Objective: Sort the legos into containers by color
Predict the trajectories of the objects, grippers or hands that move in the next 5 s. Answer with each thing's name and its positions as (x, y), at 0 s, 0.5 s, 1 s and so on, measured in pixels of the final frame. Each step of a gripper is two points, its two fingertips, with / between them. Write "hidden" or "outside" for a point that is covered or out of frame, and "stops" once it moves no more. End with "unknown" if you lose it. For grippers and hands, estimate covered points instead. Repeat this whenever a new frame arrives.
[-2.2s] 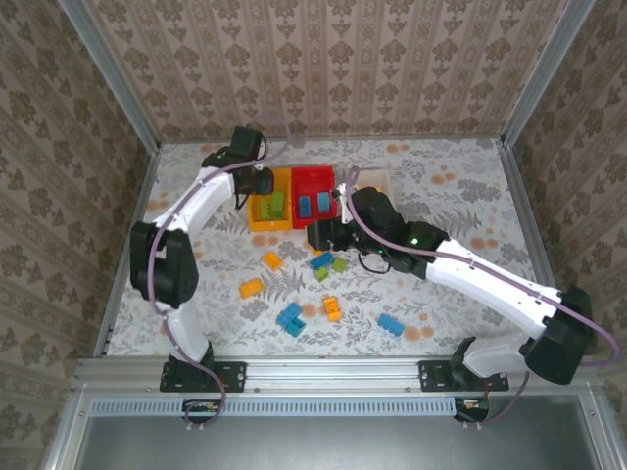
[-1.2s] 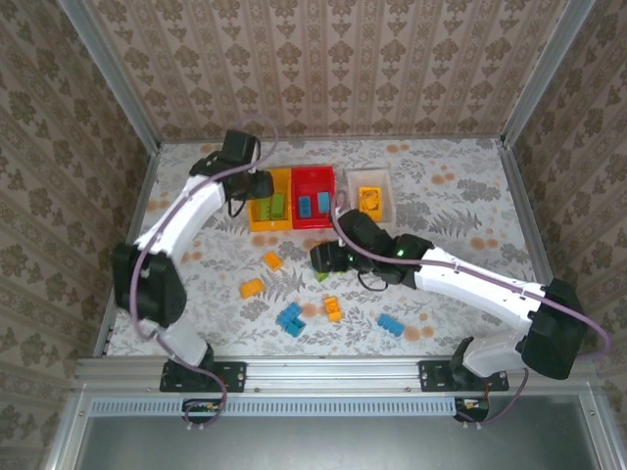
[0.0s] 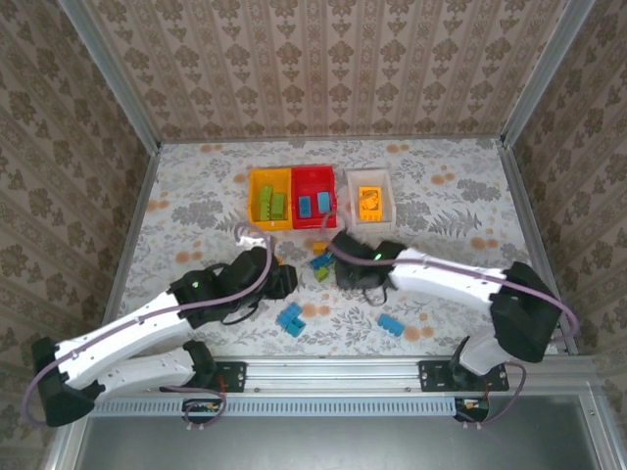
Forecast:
long blue lego brick: (288, 314) (288, 314) (288, 314) (288, 314) (288, 314) (288, 314) (288, 314) (288, 253) (300, 205) hidden (306, 193)
robot's left gripper: (275, 276)/(291, 274) (321, 239)/(338, 239) (332, 238)/(349, 240) (331, 266)/(350, 274) (284, 301)/(304, 312) (283, 306)/(302, 315) (288, 305)/(298, 311) (284, 251)/(294, 254) (299, 188)/(309, 189) (298, 189)/(315, 190) (231, 221)/(249, 214)
robot's right gripper: (344, 279)/(355, 278) (365, 186)/(374, 188) (357, 190)/(373, 193) (366, 173)/(384, 177) (358, 275)/(377, 275) (353, 290)/(370, 290) (350, 290)/(367, 290) (347, 267)/(365, 266) (342, 221)/(363, 225) (340, 225)/(362, 228) (283, 267)/(306, 255)

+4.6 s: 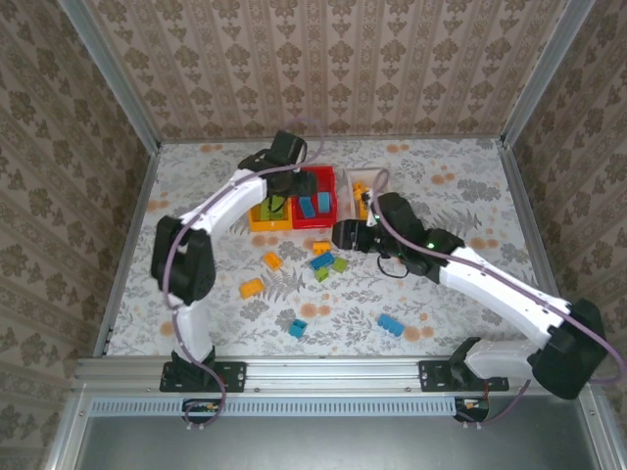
small orange lego brick: (272, 260) (272, 260) hidden hidden hidden (371, 191) stops
robot's left gripper: (294, 188)/(311, 188) (214, 243)/(231, 234) (190, 291)/(206, 279) (206, 282)/(222, 272) (270, 243)/(287, 239) (317, 237)/(336, 237) (335, 247)/(354, 254) (366, 293)/(375, 314) (385, 302)/(381, 325) (394, 310)/(387, 332) (391, 321)/(387, 333)
robot's right gripper: (335, 232)/(357, 233) (274, 270)/(296, 257) (270, 269)/(286, 258) (276, 262)/(285, 256) (354, 197)/(365, 196) (368, 181)/(378, 182) (361, 179)/(379, 181) (391, 180)/(416, 184) (417, 223)/(441, 227) (419, 230)/(442, 236) (417, 232)/(440, 239)

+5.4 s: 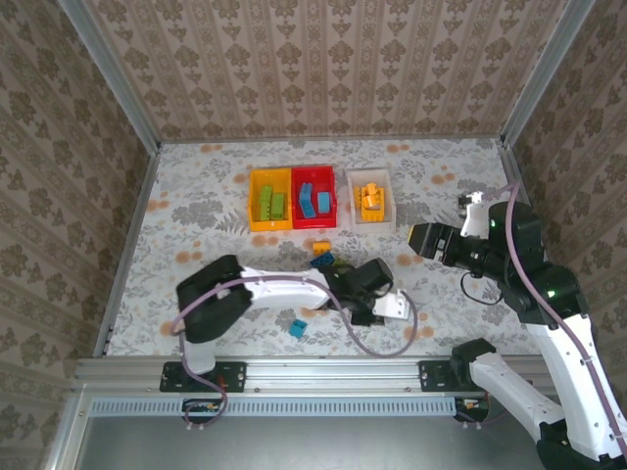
light blue lego brick: hidden (327, 182) (324, 196) (323, 202) stops
robot's left gripper: (384, 309)/(383, 317) (323, 187)/(330, 192) (308, 194)/(315, 194) (307, 194)/(321, 195) (246, 210)/(263, 205) (181, 281)/(197, 269) (173, 296)/(189, 283) (175, 295)/(190, 282) (191, 291)/(206, 280) (275, 245)/(294, 242) (318, 238)/(337, 240)
robot's right gripper: (409, 233)/(429, 238) (375, 205)/(392, 211) (348, 208)/(368, 212) (347, 212)/(367, 216) (295, 275)/(316, 261) (263, 306)/(275, 279) (254, 294)/(266, 268) (250, 287)/(259, 272) (264, 275)/(270, 267) (354, 205)/(365, 204) (366, 192)/(375, 193)

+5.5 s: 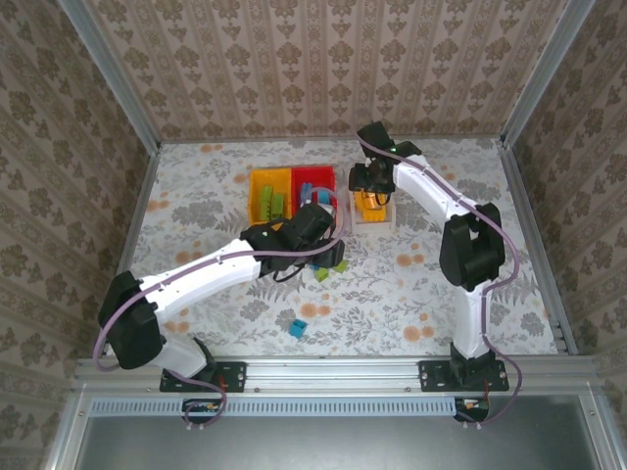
small green lego brick: (321, 273) hidden hidden hidden hidden hidden hidden (280, 194) stops
robot's left gripper: (316, 246)/(337, 250) (303, 275)/(327, 279) (310, 280)/(335, 276) (313, 277)/(329, 272) (306, 279)/(316, 277) (264, 218)/(274, 215) (264, 187)/(276, 184) (262, 188)/(280, 186) (250, 225)/(271, 222) (202, 281)/(223, 273) (196, 288)/(217, 280)
robot's right gripper: (356, 186)/(375, 187) (360, 196)/(383, 197) (374, 216)/(396, 218) (373, 217)/(396, 219) (370, 223)/(392, 224) (337, 225)/(357, 223) (329, 217)/(349, 216) (327, 219)/(347, 218) (314, 273)/(334, 266) (293, 348)/(312, 325) (294, 344)/(312, 320)

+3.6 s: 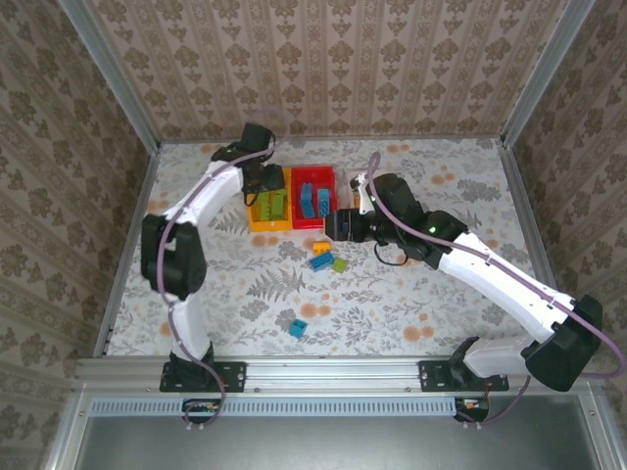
small teal lego brick: (297, 328) hidden hidden hidden hidden hidden hidden (307, 199) (307, 206) stops
robot's left gripper: (258, 187)/(277, 184) (246, 240)/(266, 236) (199, 285)/(219, 277) (197, 289)/(217, 281) (200, 290)/(221, 282) (223, 284)/(241, 277) (261, 253)/(278, 247) (268, 247)/(285, 242) (271, 251)/(289, 246) (315, 268)/(337, 269) (329, 266)/(350, 272)
robot's right gripper: (326, 224)/(346, 222) (306, 289)/(327, 279) (290, 350)/(309, 327) (293, 343)/(310, 320) (292, 335)/(301, 324) (304, 296)/(314, 287) (311, 187)/(321, 185) (305, 186)/(318, 185) (298, 176)/(316, 174) (353, 204)/(376, 202) (384, 228)/(407, 230)

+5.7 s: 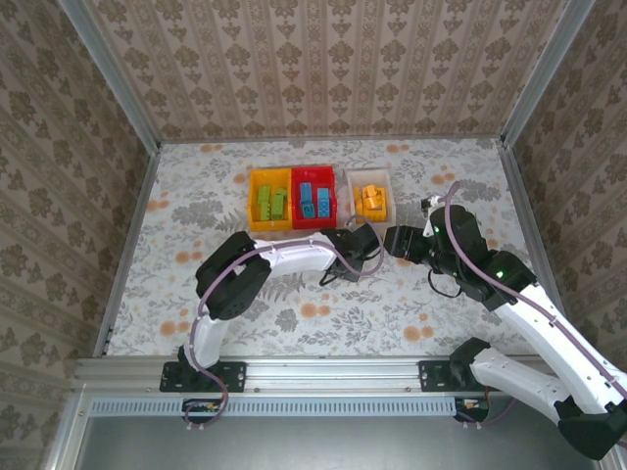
short orange lego brick: hidden hidden (320, 244) (320, 244) hidden hidden hidden hidden hidden hidden (370, 211)
robot's left gripper: (333, 265)/(348, 271) (328, 264)/(337, 268) (263, 210)/(273, 209) (256, 187)/(268, 185) (256, 191)/(272, 188) (249, 210)/(268, 201) (243, 229)/(263, 221) (258, 243)/(279, 238) (312, 246)/(334, 247) (316, 247)/(338, 249) (300, 252)/(326, 254)
robot's right gripper: (387, 236)/(410, 239) (386, 237)/(406, 239) (319, 242)/(340, 238) (294, 225)/(314, 222) (303, 237)/(328, 233) (308, 248)/(333, 239) (315, 248)/(331, 242) (326, 231)/(343, 226) (369, 211)/(387, 210) (365, 209)/(387, 209) (367, 203)/(393, 203)

